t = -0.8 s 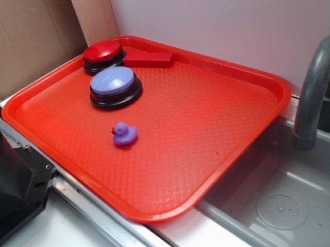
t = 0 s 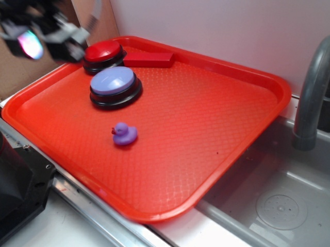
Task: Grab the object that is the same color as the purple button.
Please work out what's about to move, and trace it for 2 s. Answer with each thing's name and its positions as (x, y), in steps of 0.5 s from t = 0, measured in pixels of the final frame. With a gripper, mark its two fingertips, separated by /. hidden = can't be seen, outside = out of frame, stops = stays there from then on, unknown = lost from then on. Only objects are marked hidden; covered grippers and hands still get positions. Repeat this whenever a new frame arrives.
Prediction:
purple rubber duck: (124, 134) (124, 134) (124, 135) (118, 114) (114, 44)
robot's right gripper: (34, 57)/(66, 61) (112, 113)/(150, 114) (116, 134)/(151, 143) (118, 135)/(141, 144) (119, 51)/(137, 65)

